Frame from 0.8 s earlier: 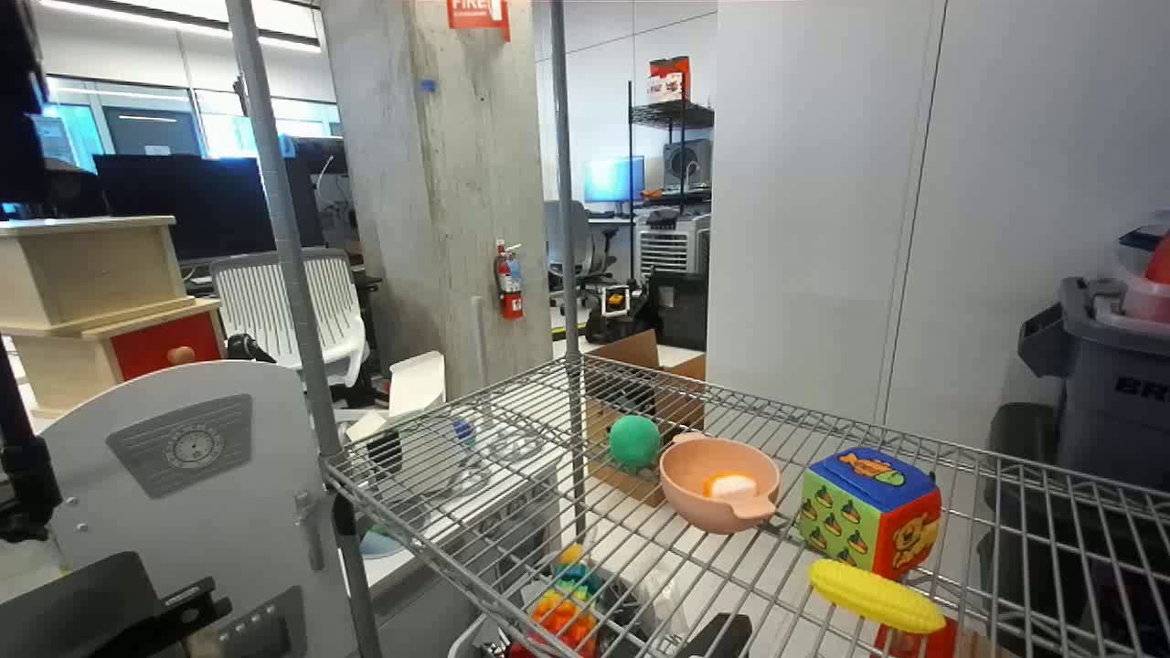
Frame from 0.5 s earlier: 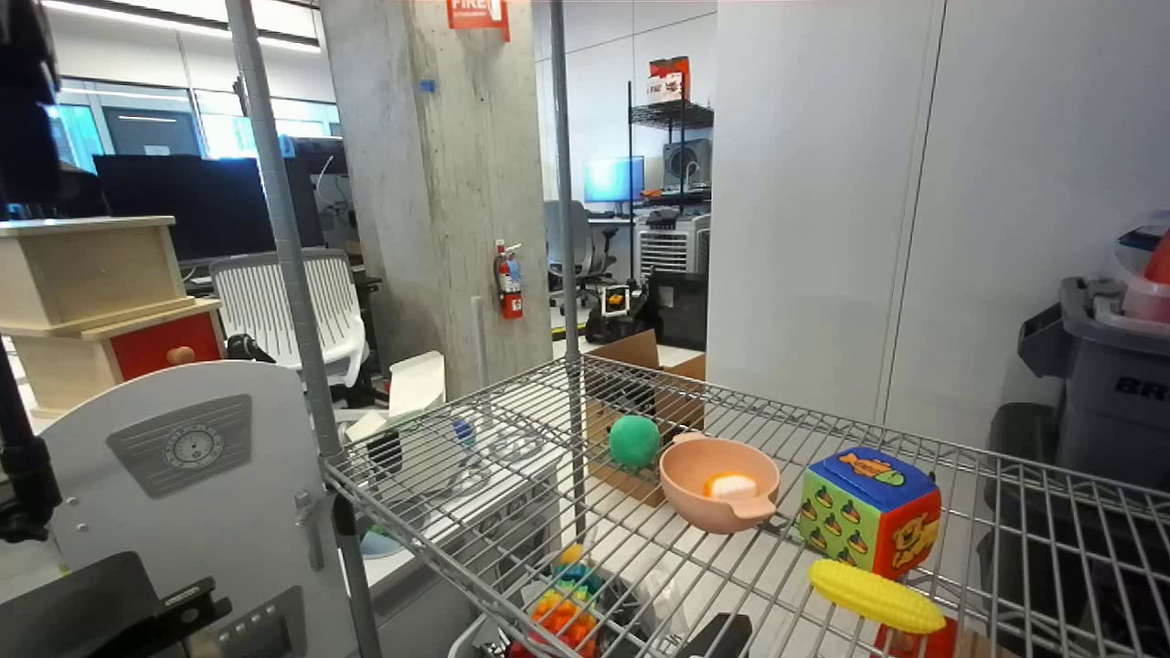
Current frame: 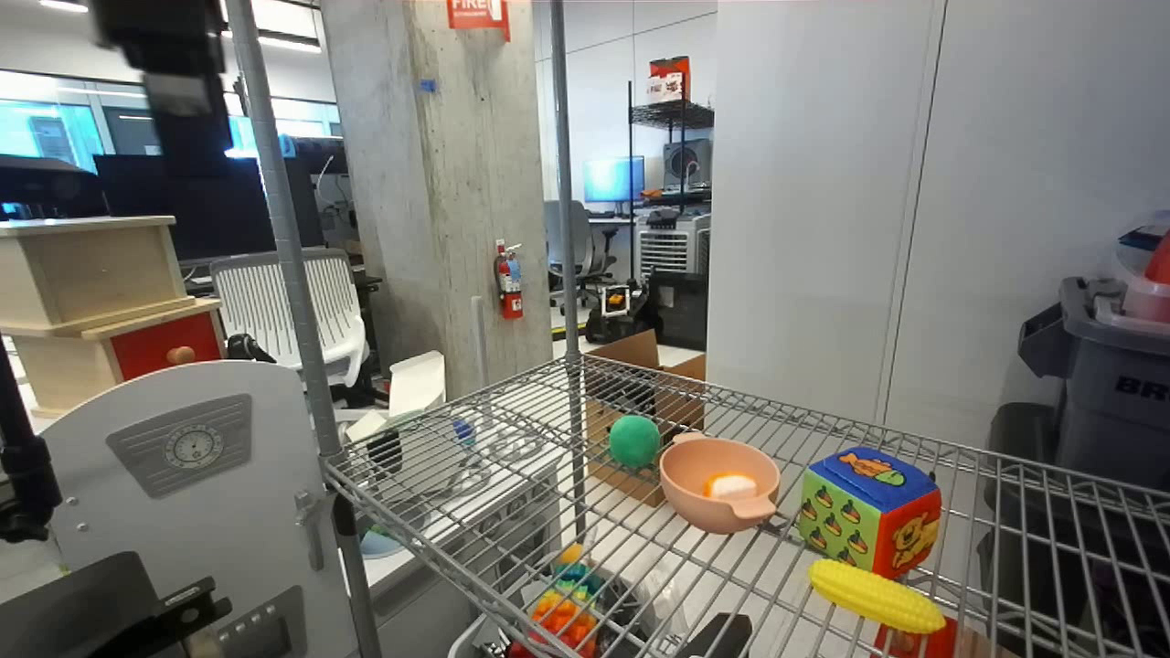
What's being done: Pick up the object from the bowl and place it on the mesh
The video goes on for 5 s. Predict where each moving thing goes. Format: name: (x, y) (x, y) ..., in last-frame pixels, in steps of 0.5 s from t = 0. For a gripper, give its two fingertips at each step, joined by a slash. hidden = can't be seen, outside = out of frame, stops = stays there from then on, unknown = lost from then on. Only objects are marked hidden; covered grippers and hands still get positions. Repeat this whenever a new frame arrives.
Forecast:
orange and white toy sushi: (729, 488) (729, 488) (729, 488) (729, 488) (729, 488) (729, 488) (729, 488) (732, 488) (732, 485) (708, 459) (650, 393)
gripper: (198, 173)/(209, 150) (470, 205)/(449, 166) (631, 280)/(617, 233) (757, 385)/(743, 331) (712, 483)/(709, 431) (739, 477)/(735, 427) (738, 476)/(737, 429) (727, 496)/(729, 459) (714, 506)/(720, 464) (696, 487)/(699, 469) (640, 400)/(642, 390)

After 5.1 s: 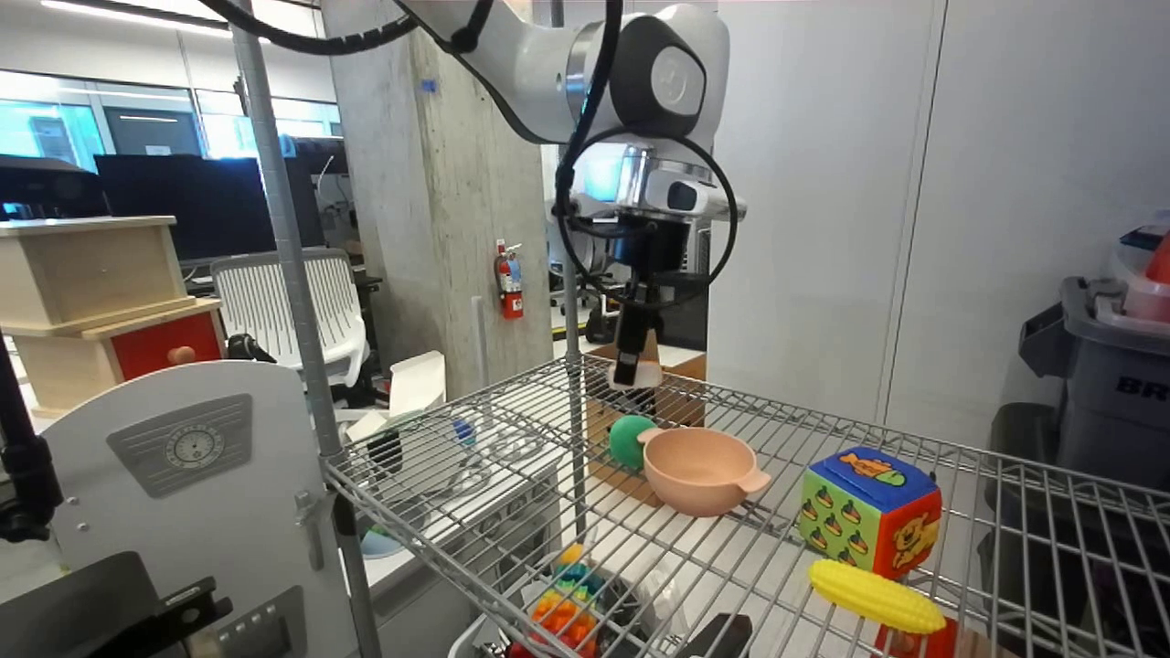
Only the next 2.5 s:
orange and white toy sushi: (634, 375) (526, 443) (517, 515) stops
gripper: (624, 383)/(625, 374) (509, 454)/(513, 445) (503, 523)/(507, 512) (521, 524)/(528, 497) (540, 493)/(543, 466) (560, 462)/(560, 433)

